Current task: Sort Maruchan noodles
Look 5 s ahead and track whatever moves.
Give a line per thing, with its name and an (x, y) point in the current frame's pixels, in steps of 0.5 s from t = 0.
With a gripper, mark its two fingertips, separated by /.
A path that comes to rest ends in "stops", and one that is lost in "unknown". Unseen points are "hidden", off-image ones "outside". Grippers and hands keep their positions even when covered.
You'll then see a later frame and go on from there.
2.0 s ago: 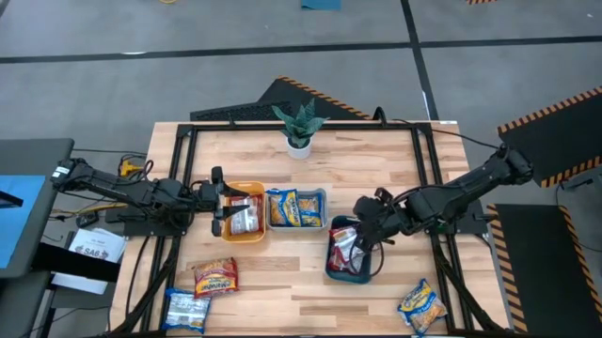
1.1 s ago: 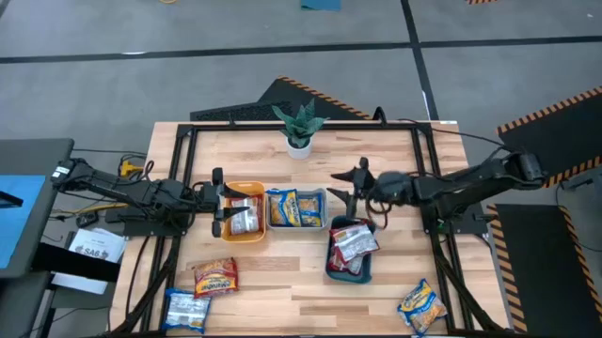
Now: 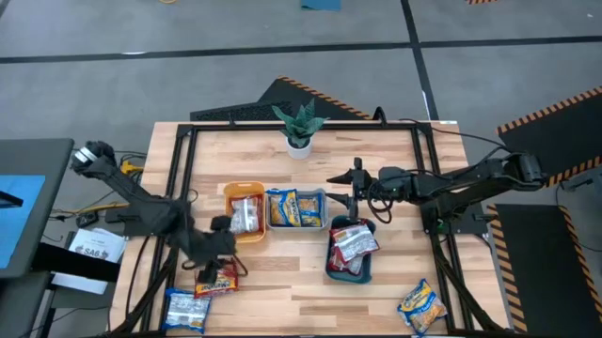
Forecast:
red Maruchan noodle packet: (215, 278) (215, 278) (215, 278) (218, 277) (219, 271) (239, 279) (239, 280) (242, 281) (246, 279) (252, 274) (262, 272)
robot's left gripper: (238, 254)/(235, 264) (222, 272)/(221, 282) (221, 266)/(220, 282) (220, 267)/(218, 283) (221, 270)/(221, 270) (247, 260)/(247, 260) (244, 268)/(242, 276) (245, 270)/(240, 287) (245, 273)/(244, 277) (254, 270)/(254, 270) (263, 263)/(263, 263)

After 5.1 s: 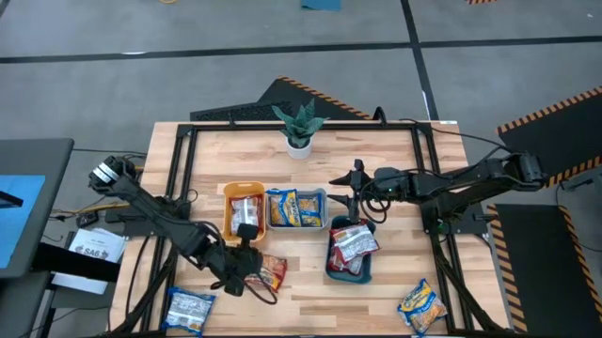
red Maruchan noodle packet: (264, 271) (265, 272) (267, 272) (269, 268) (271, 263) (289, 256) (323, 251) (357, 255) stops
red noodle packet with white label: (245, 215) (245, 215) (245, 215) (242, 218) (239, 220) stops
robot's left gripper: (263, 262)/(263, 262) (259, 265)/(258, 277) (266, 257)/(262, 276) (269, 261)/(268, 264) (268, 258)/(268, 259) (288, 248)/(288, 248) (324, 243)/(324, 244) (356, 250)/(356, 251) (355, 242)/(354, 250) (320, 226)/(317, 240) (262, 198)/(262, 198)
robot's right gripper: (327, 196)/(329, 183) (327, 196)/(329, 183) (328, 196)/(330, 184) (328, 197)/(330, 184) (328, 197)/(330, 184) (326, 193)/(328, 181) (330, 186)/(332, 173) (334, 186)/(336, 172) (334, 186)/(336, 172) (336, 184)/(340, 171) (339, 183)/(343, 171)

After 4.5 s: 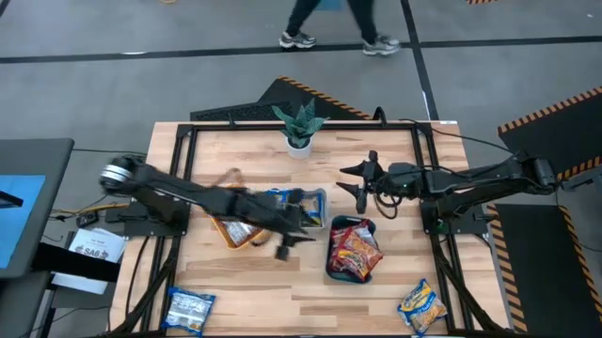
red Maruchan noodle packet: (358, 253) (358, 253) (358, 253) (358, 253) (358, 253) (358, 253) (358, 253) (356, 254) (350, 256) (347, 259) (347, 260)
red noodle packet with white label: (237, 224) (240, 224) (240, 224) (242, 222) (244, 219) stops
robot's left gripper: (320, 226)/(317, 240) (262, 198)/(262, 198) (233, 194)/(233, 194) (192, 214)/(192, 214) (204, 200)/(204, 200) (221, 191)/(221, 191) (229, 180)/(229, 180) (263, 235)/(263, 235) (268, 225)/(268, 225) (268, 220)/(268, 220) (268, 212)/(268, 212)
robot's right gripper: (336, 184)/(340, 171) (339, 183)/(343, 171) (339, 184)/(343, 172) (339, 184)/(343, 172) (339, 184)/(343, 172) (339, 184)/(343, 172) (341, 181)/(345, 171) (367, 220)/(367, 220) (359, 242)/(359, 242) (349, 251)/(349, 250) (313, 215)/(313, 214)

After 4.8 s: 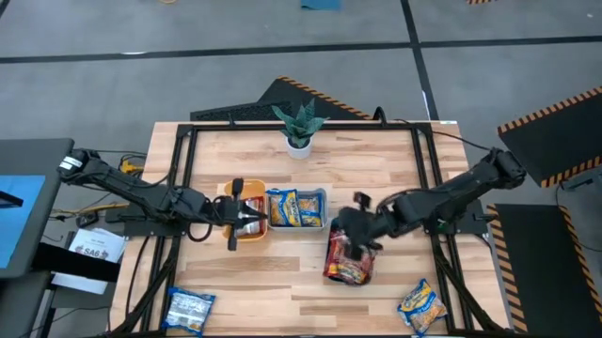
blue noodle packet with white label: (189, 312) (189, 312) (189, 312) (189, 312) (189, 312) (189, 312) (190, 311) (192, 309) (192, 305) (211, 288) (249, 244)
robot's left gripper: (269, 216)/(269, 216) (264, 215)/(264, 215) (263, 211)/(263, 211) (261, 211)/(261, 211) (241, 260)/(238, 270) (210, 292)/(211, 308) (197, 306)/(197, 323) (198, 302)/(197, 318) (198, 299)/(197, 304) (217, 282)/(217, 282) (251, 249)/(251, 249)
robot's right gripper: (338, 228)/(338, 227) (288, 201)/(288, 200) (297, 201)/(297, 201) (303, 192)/(304, 190) (307, 189)/(308, 187) (307, 188)/(307, 186) (308, 182)/(309, 180) (309, 174)/(310, 173) (309, 176)/(310, 175) stops

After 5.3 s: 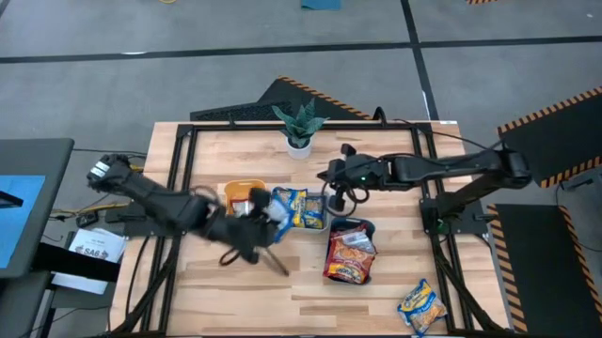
blue noodle packet with white label: (273, 217) (309, 208) (311, 206) (318, 207) (324, 212) (324, 212) (323, 212) (319, 211) (318, 208) stops
robot's left gripper: (280, 223)/(280, 224) (313, 210)/(313, 210) (315, 202)/(315, 202) (321, 202)/(320, 207) (303, 198)/(300, 212) (277, 200)/(277, 204) (258, 198)/(258, 198) stops
robot's right gripper: (318, 178)/(318, 176) (329, 181)/(330, 179) (335, 177)/(336, 175) (337, 177)/(338, 174) (338, 177)/(339, 175) (352, 183)/(352, 182) (350, 217)/(350, 217) (334, 226)/(334, 225) (332, 225)/(332, 225) (329, 219)/(329, 219) (324, 221)/(324, 221)

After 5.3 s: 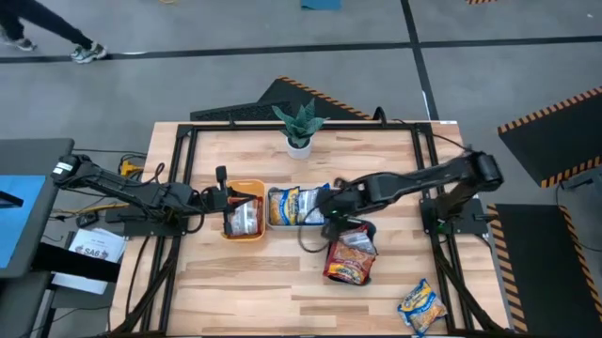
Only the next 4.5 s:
blue Maruchan noodle packet: (421, 308) (421, 308) (421, 308) (421, 308) (422, 309) (423, 311) (424, 313) (423, 312) (400, 308) (346, 297)
robot's left gripper: (257, 196)/(257, 196) (257, 198)/(257, 198) (257, 198)/(257, 198) (257, 202)/(257, 202) (256, 207)/(256, 207) (256, 206)/(256, 206) (256, 206)/(256, 206) (256, 205)/(256, 205) (244, 199)/(244, 199) (243, 199)/(243, 199)
robot's right gripper: (323, 214)/(324, 214) (371, 212)/(371, 212) (402, 282)/(409, 273) (414, 307)/(429, 299) (416, 312)/(433, 308) (414, 301)/(431, 298) (415, 306)/(431, 302) (424, 300)/(424, 300) (409, 304)/(409, 304) (337, 273)/(337, 273)

